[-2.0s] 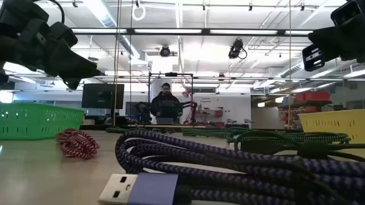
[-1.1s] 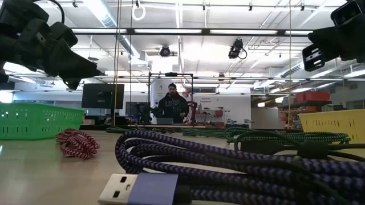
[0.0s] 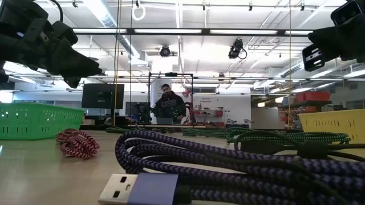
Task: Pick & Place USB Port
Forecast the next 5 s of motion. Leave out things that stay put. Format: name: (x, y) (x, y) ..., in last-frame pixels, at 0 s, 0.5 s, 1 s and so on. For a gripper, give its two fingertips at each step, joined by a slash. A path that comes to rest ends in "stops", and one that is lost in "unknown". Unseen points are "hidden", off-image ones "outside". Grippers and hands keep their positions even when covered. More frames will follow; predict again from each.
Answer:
black cable bundle: (237, 127) (237, 127) (237, 127) (237, 127) (237, 127) (237, 127) (237, 127) (237, 127) (237, 127) (237, 113) (239, 78)
robot's left gripper: (101, 72)/(98, 67) (101, 72)/(99, 67) (104, 72)/(103, 68) (106, 68)/(106, 63) (107, 64)/(106, 60) (106, 70)/(105, 66) stops
robot's right gripper: (313, 36)/(309, 38) (312, 35)/(309, 38) outside outside (247, 40)/(248, 40) (237, 93)/(238, 92) (236, 120)/(241, 119) (228, 121)/(238, 119) (228, 135)/(238, 132) (234, 135)/(235, 135) (239, 86)/(240, 86)

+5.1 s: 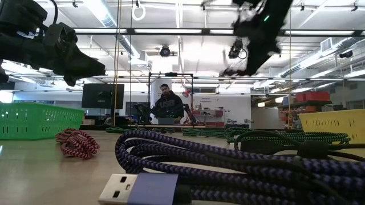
black cable bundle: (240, 71) (313, 49) (344, 79) hidden hidden hidden hidden hidden hidden hidden hidden
robot's right gripper: (249, 75)/(249, 75) (329, 54)/(329, 54) outside outside outside (326, 76)/(339, 75) (282, 79)/(298, 80) (275, 106)/(292, 102) (278, 128)/(294, 122) (268, 136)/(285, 133) (270, 140)/(287, 137)

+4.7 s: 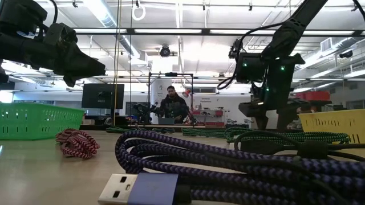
dark purple cable bundle: (275, 132) (275, 132) (257, 108) (232, 70) hidden hidden (212, 1) (205, 3) (178, 14) (99, 37) (52, 51)
robot's left gripper: (105, 73)/(104, 68) (105, 73)/(104, 68) (105, 73)/(104, 68) (107, 35)/(104, 28) outside outside outside outside outside (101, 32)/(101, 31) (66, 49)/(66, 48)
robot's right gripper: (261, 136)/(278, 134) (278, 142)/(290, 140) (285, 135)/(286, 135) (233, 71)/(233, 71) (208, 3)/(208, 4) outside outside outside outside/(217, 2) (233, 14)/(240, 17) (235, 17)/(241, 18)

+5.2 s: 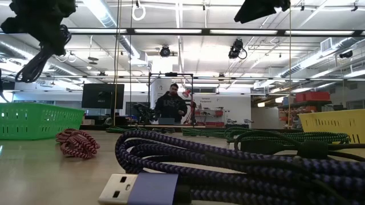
dark purple cable bundle: (43, 55) (38, 70) (37, 85) (40, 91) (45, 100) (53, 108) (57, 112) stops
robot's left gripper: (60, 55)/(61, 54) (54, 66)/(55, 66) (51, 90)/(52, 89) (50, 92)/(52, 92) (47, 92)/(51, 92) (44, 91)/(55, 92) (97, 80)/(97, 83) (119, 94)/(115, 98) (123, 119)/(116, 124) (131, 121)/(124, 126) (131, 131)/(124, 135)
robot's right gripper: (236, 21)/(242, 22) (237, 28)/(243, 29) (237, 28)/(243, 29) (237, 27)/(243, 29) (237, 28)/(243, 29) (237, 28)/(243, 29) (236, 28)/(242, 29) (230, 24)/(236, 26) stops

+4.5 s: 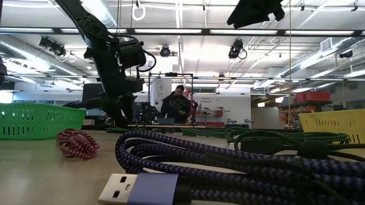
green braided cable bundle: (127, 130) (124, 130) (121, 130) (106, 110) (86, 86) (67, 61) (49, 79) (41, 92) (40, 104) (47, 110) (48, 112)
robot's left gripper: (131, 121)/(124, 126) (131, 131)/(124, 135) (127, 135)/(126, 136) (150, 100)/(150, 100) (118, 46)/(119, 46) (80, 48)/(80, 47) (72, 74)/(73, 74) (60, 89)/(61, 88) (52, 98)/(57, 95) (82, 63)/(86, 59) (96, 38)/(98, 36)
robot's right gripper: (228, 23)/(235, 27) (227, 23)/(234, 26) (227, 22)/(233, 26) (227, 23)/(233, 27) (228, 25)/(235, 28) (229, 26)/(234, 28) (229, 26)/(234, 28) (228, 26)/(234, 28) (228, 24)/(234, 27) (224, 30)/(230, 33) (204, 82)/(210, 84)

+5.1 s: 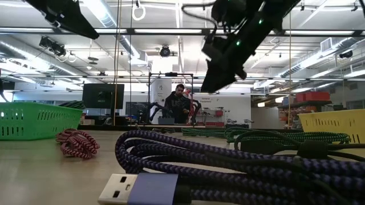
green braided cable bundle: (212, 133) (212, 133) (212, 133) (212, 133) (216, 132) (203, 72) (215, 1) (210, 1) (198, 3) (159, 17) (120, 31)
robot's left gripper: (97, 37)/(99, 36) (106, 25)/(107, 23) (107, 24)/(107, 22) (108, 23)/(108, 21) (112, 26)/(112, 24) (122, 29)/(124, 27) outside outside outside outside (161, 10)/(161, 8)
robot's right gripper: (202, 91)/(209, 93) (203, 118)/(211, 118) (210, 123)/(218, 122) (218, 133)/(226, 133) (226, 136)/(227, 136) (212, 76)/(212, 77) outside outside outside outside/(193, 1) (222, 16)/(229, 20)

